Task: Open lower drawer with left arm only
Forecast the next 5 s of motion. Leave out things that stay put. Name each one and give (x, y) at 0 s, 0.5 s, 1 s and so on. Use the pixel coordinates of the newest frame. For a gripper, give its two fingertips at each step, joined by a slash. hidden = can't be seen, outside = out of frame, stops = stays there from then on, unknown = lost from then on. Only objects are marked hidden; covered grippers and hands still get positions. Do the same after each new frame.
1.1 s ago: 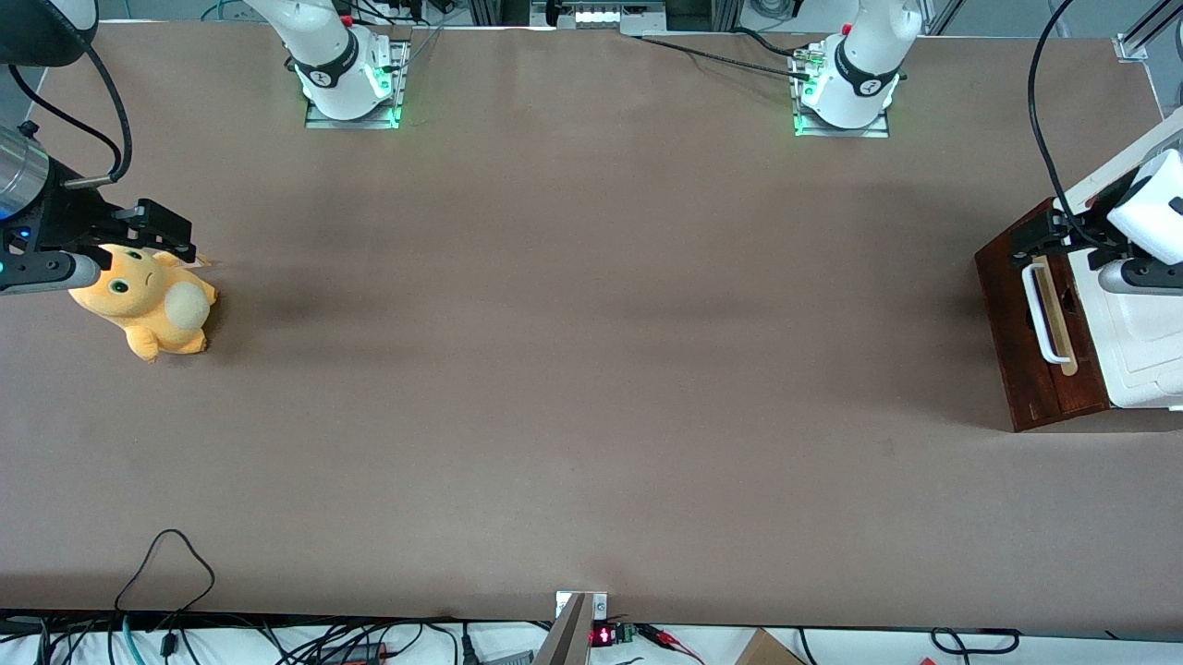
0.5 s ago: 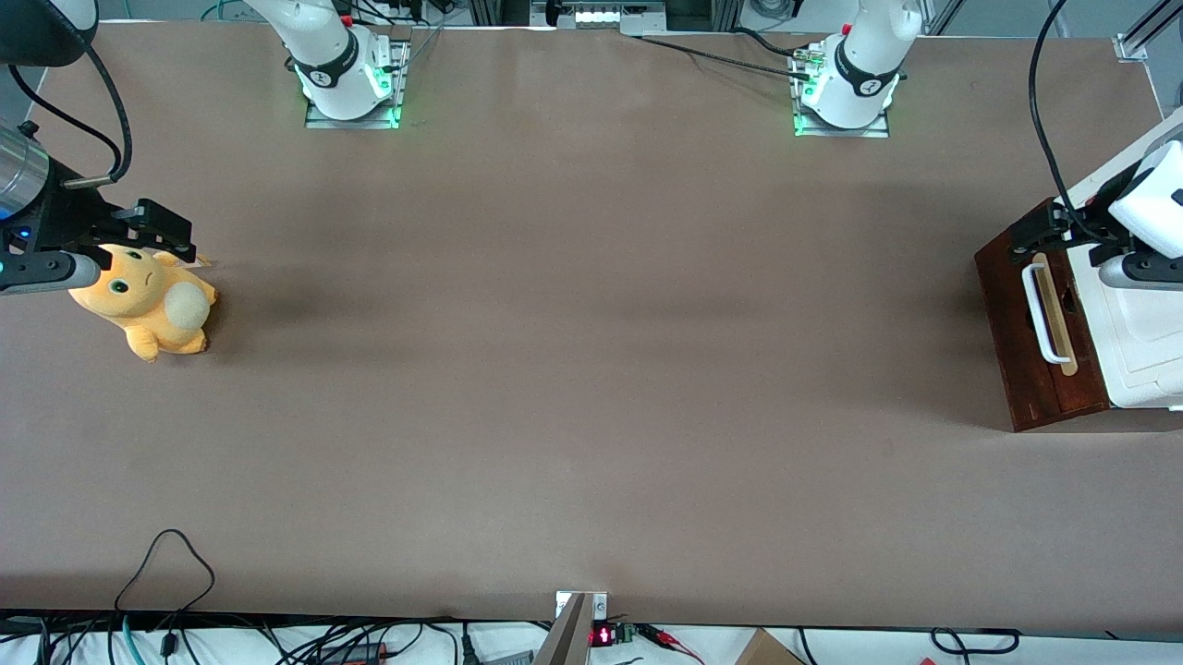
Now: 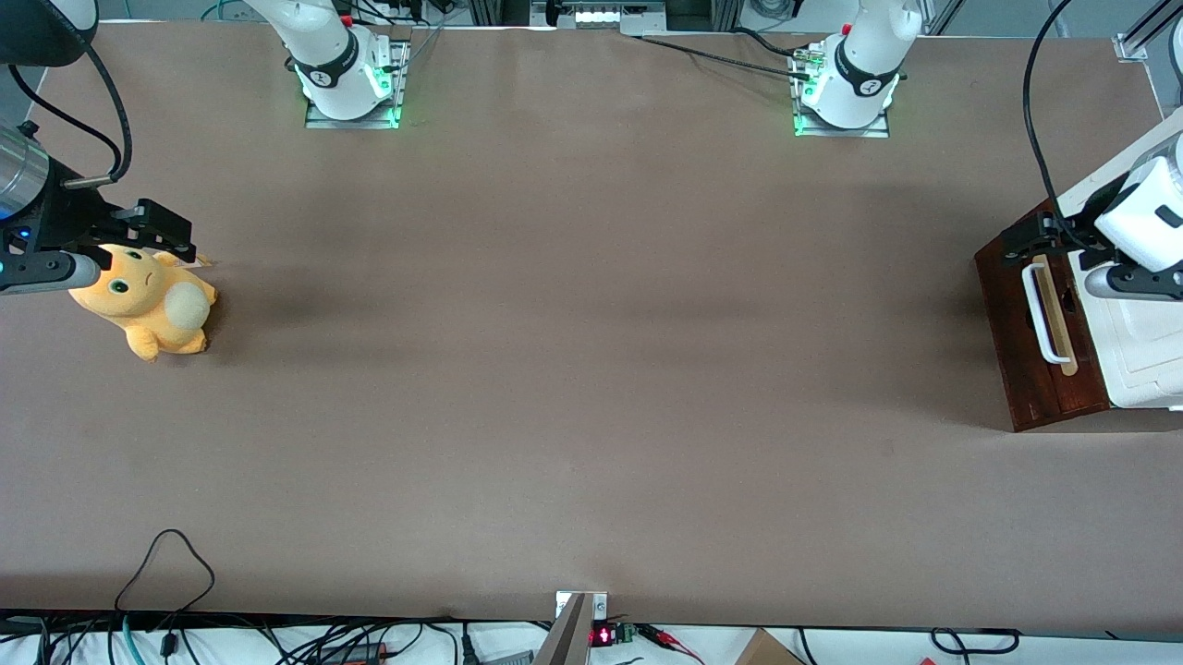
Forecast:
gripper: (1003, 261)/(1078, 264) (1004, 281)/(1080, 279) (994, 304)/(1060, 290) (992, 313)/(1041, 299) (1004, 318)/(1045, 301) (1020, 306)/(1053, 290) (1029, 304)/(1055, 292) (1040, 303)/(1056, 296) stops

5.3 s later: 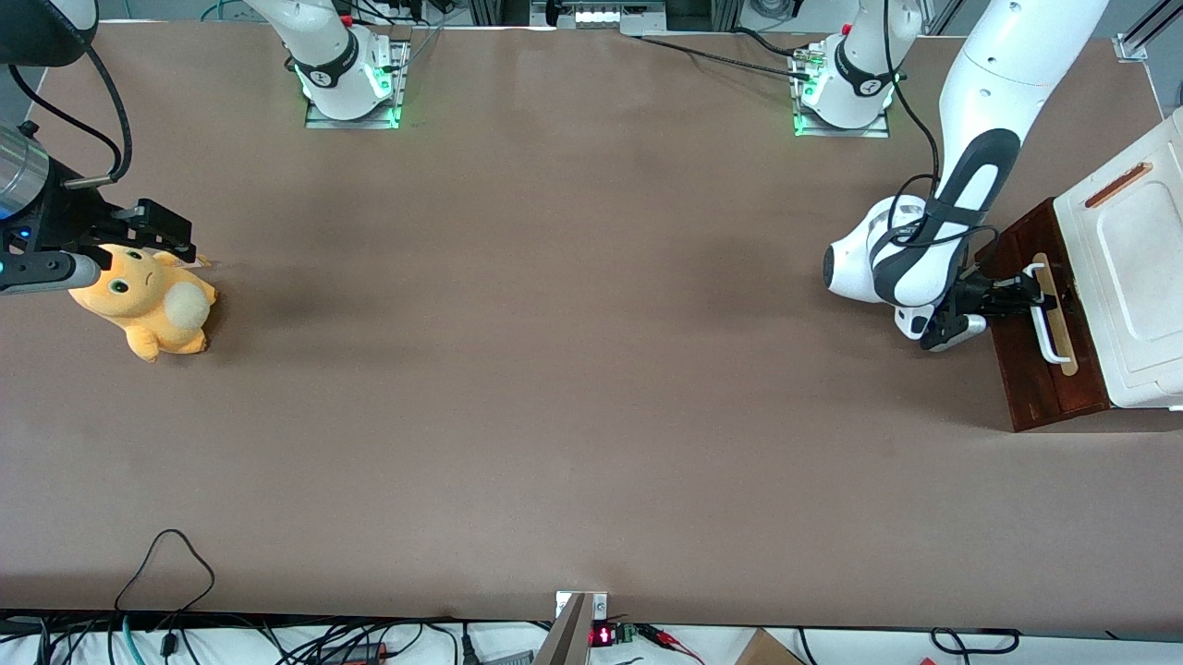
wooden drawer with white handle: (1105, 310) (1105, 310) (1100, 310) (1077, 311) (1049, 313) (1024, 314) stops
gripper: (1047, 308)/(1058, 303) (1049, 307)/(1057, 303) (1048, 308)/(1055, 304) (984, 314)/(991, 310) (956, 316)/(966, 311) (934, 322)/(971, 304) (899, 326)/(953, 306) (906, 315)/(977, 302) (936, 286)/(1009, 282) (938, 273)/(1009, 270) (940, 269)/(1011, 266)

